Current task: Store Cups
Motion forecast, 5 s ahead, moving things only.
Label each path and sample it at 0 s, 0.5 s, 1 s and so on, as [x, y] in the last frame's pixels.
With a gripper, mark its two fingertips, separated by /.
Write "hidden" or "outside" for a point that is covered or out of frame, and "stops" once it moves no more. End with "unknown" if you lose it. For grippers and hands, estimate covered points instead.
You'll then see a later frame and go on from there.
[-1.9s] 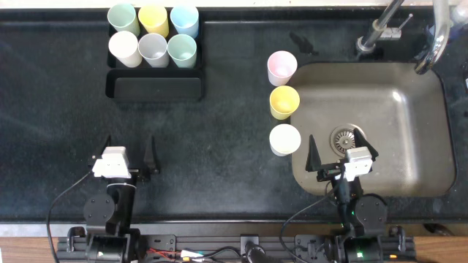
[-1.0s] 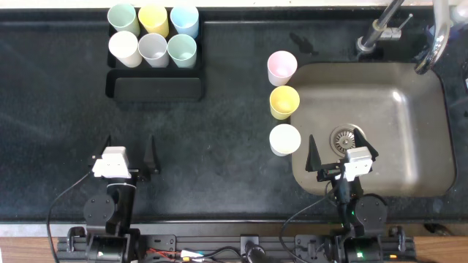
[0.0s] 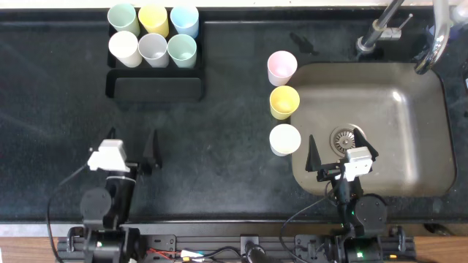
pink cup: [282, 68] [282, 68] [282, 68] [282, 68] [282, 68] [281, 68] [279, 65] [271, 52] [218, 44] [137, 58] [120, 72]
robot's left gripper: [115, 126]/[153, 128] [147, 58]/[186, 63] [217, 36]/[255, 38] [244, 46]/[281, 45] [246, 61]/[280, 59] [247, 64]/[278, 60] [260, 63]/[268, 62] [262, 64]/[262, 64] [193, 19]/[194, 19] [119, 71]/[120, 71] [110, 79]/[110, 79]

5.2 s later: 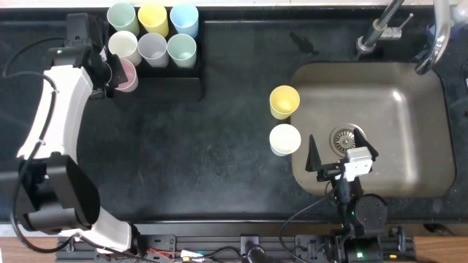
robot's left gripper: [108, 80]/[109, 80] [110, 85]/[111, 84] [106, 88]/[115, 85] [99, 88]/[121, 79] [81, 75]/[108, 61] [175, 70]/[208, 63] [236, 78]/[270, 75] [252, 103]/[284, 101] [259, 100]/[276, 99] [269, 97]/[269, 97] [221, 74]/[222, 74]

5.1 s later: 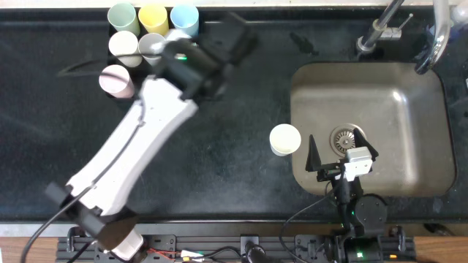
robot's left gripper: [198, 75]/[198, 74] [144, 83]/[144, 82] [151, 85]/[151, 85] [152, 87]/[152, 87] [152, 91]/[152, 90] [152, 95]/[152, 88] [147, 100]/[148, 76] [119, 58]/[118, 14] [79, 45]/[122, 36] [83, 107]/[128, 104] [97, 131]/[138, 128]

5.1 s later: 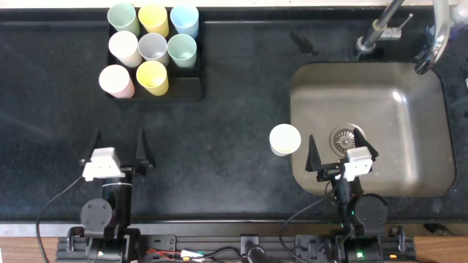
robot's right gripper: [312, 136]/[353, 129] [312, 136]/[353, 129] [312, 135]/[353, 129] [312, 136]/[353, 129] [312, 135]/[353, 129] [307, 131]/[344, 127] [303, 120]/[344, 120] [296, 134]/[334, 137] [296, 134]/[332, 132] [291, 137]/[323, 132] [292, 138]/[319, 132]

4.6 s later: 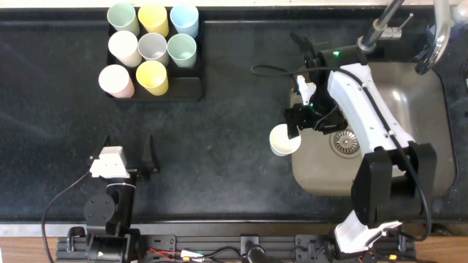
white cup: [285, 140] [286, 140] [270, 112] [255, 84] [239, 56] [181, 65] [185, 69] [189, 74] [191, 76] [189, 77] [185, 77]
robot's right gripper: [292, 138]/[323, 132] [292, 142]/[316, 136] [301, 138]/[302, 138] [297, 122]/[298, 122] [246, 60]/[247, 60] [188, 67]/[189, 67] [197, 72]/[198, 72] [201, 79]/[202, 79] [202, 80]/[203, 80] [201, 82]/[203, 82] [197, 81]/[206, 82]

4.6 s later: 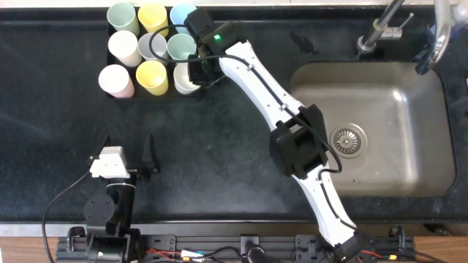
robot's right gripper: [199, 81]/[205, 81] [196, 82]/[207, 82] [184, 68]/[206, 67] [220, 48]/[257, 44] [296, 52]/[339, 48] [348, 88]/[394, 89] [328, 111]/[368, 110] [328, 123]/[368, 122] [323, 129]/[362, 128] [322, 131]/[360, 131] [320, 133]/[362, 129]

